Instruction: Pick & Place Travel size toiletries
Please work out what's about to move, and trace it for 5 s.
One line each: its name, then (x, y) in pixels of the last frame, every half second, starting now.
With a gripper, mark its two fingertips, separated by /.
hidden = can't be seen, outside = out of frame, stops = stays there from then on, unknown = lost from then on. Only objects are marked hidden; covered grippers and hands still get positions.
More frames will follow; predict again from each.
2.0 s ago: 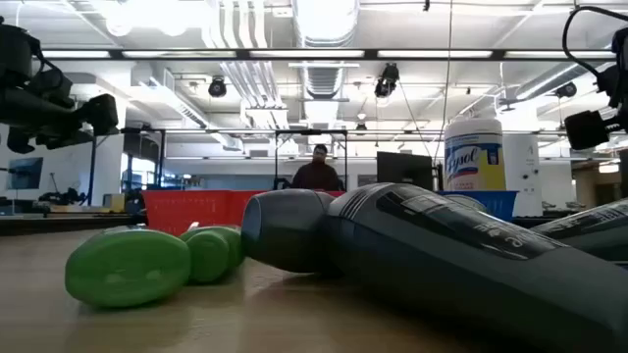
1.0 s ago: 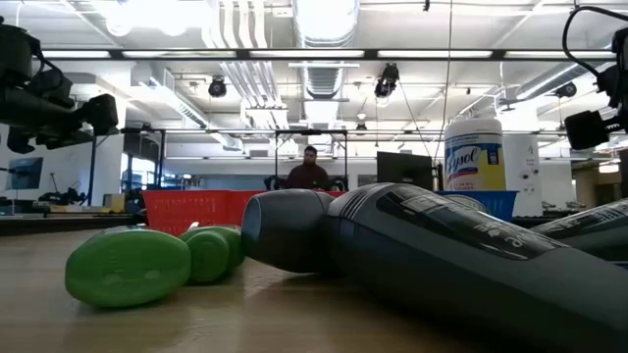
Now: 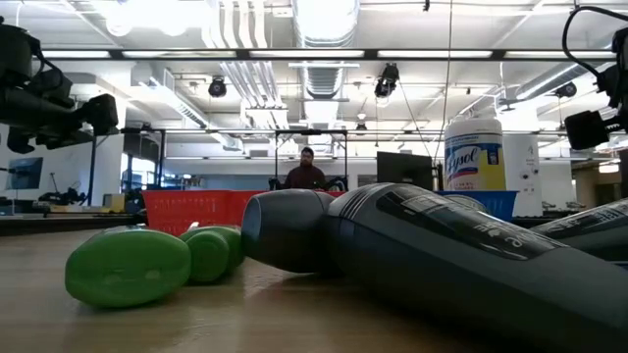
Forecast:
robot's left gripper: (91, 140)/(116, 134) (91, 140)/(116, 134) (91, 140)/(116, 134) (101, 141)/(118, 121) (117, 140)/(128, 116) (129, 140)/(138, 115) (128, 140)/(139, 116) (130, 143)/(141, 118) (135, 144)/(144, 118) stops
robot's right gripper: (610, 130)/outside (560, 119)/(597, 139) (499, 62)/(495, 101) (518, 9)/(503, 52) outside/(444, 31) outside/(473, 63) (426, 25)/(444, 81) (462, 40)/(493, 108) (601, 67)/outside (599, 189)/outside (564, 242)/(603, 242)

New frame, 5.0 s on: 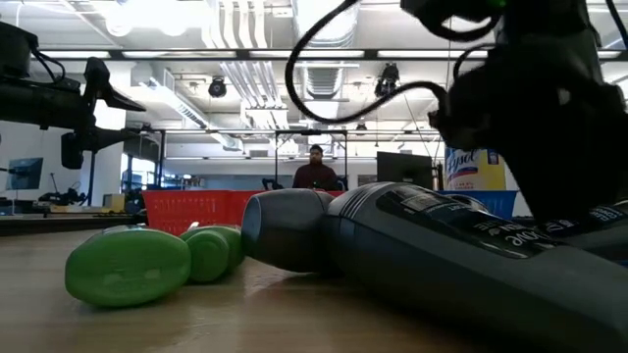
dark blue razor: hidden hidden (554, 194) (499, 176) (465, 165) hidden hidden hidden hidden hidden hidden
robot's right gripper: (564, 242)/(603, 242) (592, 270)/(610, 264) (601, 206)/(605, 211) (457, 145)/(475, 152) (461, 175)/(483, 182) (434, 147)/(471, 166) (443, 159)/(443, 172) (421, 230)/(415, 226) (429, 257)/(427, 254) (428, 118)/(439, 122) (443, 178)/(471, 184)

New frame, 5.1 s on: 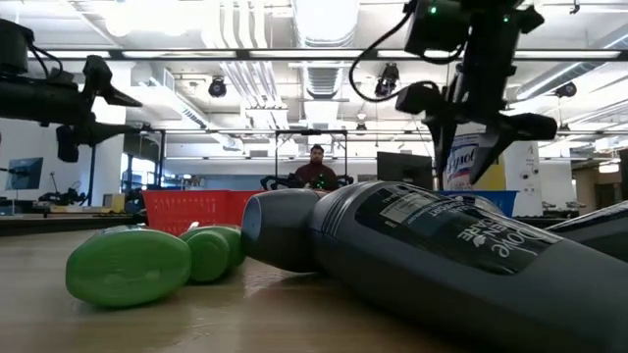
green shampoo bottle: (128, 266) (128, 266) (128, 266) (128, 266) (128, 266) (128, 266) (128, 263) (155, 184) (202, 90) (193, 171) (207, 184)
green shampoo bottle: (210, 254) (210, 254) (210, 254) (210, 254) (210, 254) (210, 254) (215, 252) (223, 250) stops
robot's left gripper: (130, 135)/(142, 114) (144, 89)/(149, 66) (174, 65)/(169, 46) (155, 72)/(109, 53) (106, 118)/outside (184, 185)/(48, 191) (166, 280)/(32, 302) (145, 231)/(89, 227) (187, 98)/(205, 86) (180, 190)/(201, 183) (190, 183)/(217, 171)
robot's right gripper: (440, 176)/(470, 183) (422, 141)/(462, 156) (426, 138)/(467, 158) (437, 131)/(469, 155) (442, 130)/(469, 154) (443, 130)/(468, 155) (442, 131)/(466, 155) (442, 132)/(464, 155) (436, 106)/(463, 127) (426, 102)/(455, 125) (427, 104)/(455, 125)

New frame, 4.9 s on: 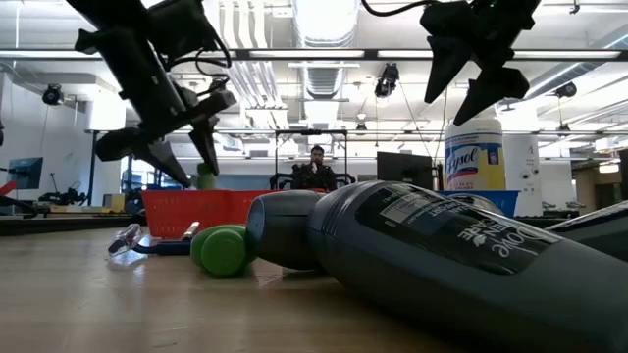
green shampoo bottle: (205, 182) (218, 193) hidden hidden hidden hidden hidden (225, 195) (222, 196) hidden hidden
robot's left gripper: (190, 185)/(216, 174) (200, 139)/(221, 127) (213, 136)/(233, 126) (214, 144)/(200, 149) (221, 176)/(206, 177) (222, 209)/(204, 214) (224, 212)/(214, 216) (243, 169)/(243, 168) (212, 197)/(226, 195) (239, 147)/(236, 132) (255, 129)/(203, 136)

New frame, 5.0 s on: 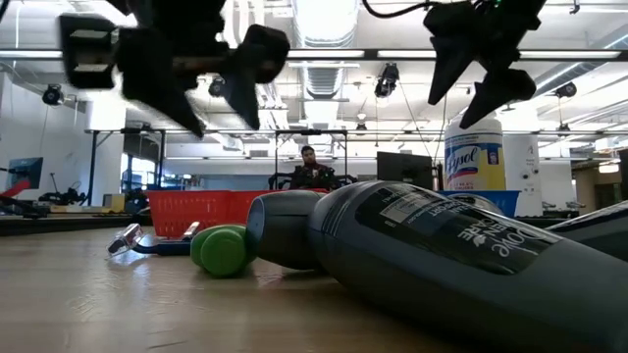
green shampoo bottle: (223, 250) (223, 250) (206, 244) (271, 93) (210, 170) hidden hidden hidden hidden hidden hidden
dark blue razor: (173, 245) (173, 245) (177, 244) (181, 243) (181, 243) (181, 243) (181, 243) (177, 245) (171, 248) (178, 240) (217, 198)
dark blue razor: (221, 238) (221, 238) hidden (221, 238) (221, 238) (221, 238) (221, 238) (235, 237) hidden hidden hidden
robot's left gripper: (255, 129)/(203, 136) (261, 216)/(189, 231) (224, 255)/(182, 260) (280, 104)/(288, 98) (212, 176)/(226, 170) (227, 150)/(250, 136) (227, 145)/(202, 132) (185, 232)/(153, 234) (187, 224)/(163, 219) (183, 236)/(151, 245) (173, 257)/(170, 258)
robot's right gripper: (432, 105)/(462, 128) (451, 100)/(480, 126) (451, 101)/(480, 126) (448, 103)/(477, 126) stops

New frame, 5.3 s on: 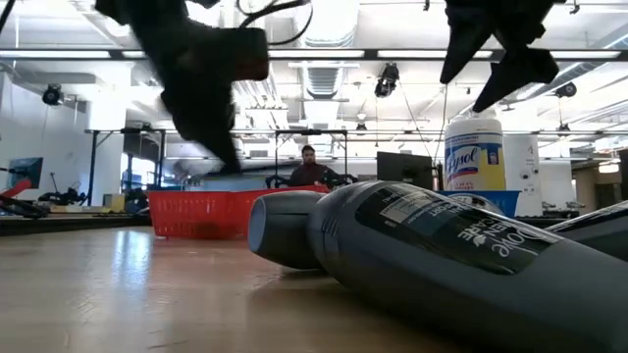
dark blue razor: hidden hidden hidden hidden hidden hidden hidden (330, 105) (283, 159) hidden hidden
robot's left gripper: (241, 169)/(241, 168) (300, 158)/(303, 156) (285, 178)/(298, 170) (294, 136)/(279, 132) (335, 204)/(315, 210) (338, 235)/(316, 243) (309, 245)/(306, 245) (325, 140)/(325, 140) (286, 158)/(289, 157) (279, 189)/(289, 182) (286, 116)/(296, 102)
robot's right gripper: (444, 85)/(475, 112) (449, 84)/(484, 107) (450, 86)/(485, 109) (449, 87)/(484, 112) (456, 86)/(493, 114) (456, 86)/(493, 114) (459, 91)/(496, 117) (460, 93)/(496, 118) (455, 95)/(491, 117) (454, 95)/(490, 117) (464, 74)/(495, 111)

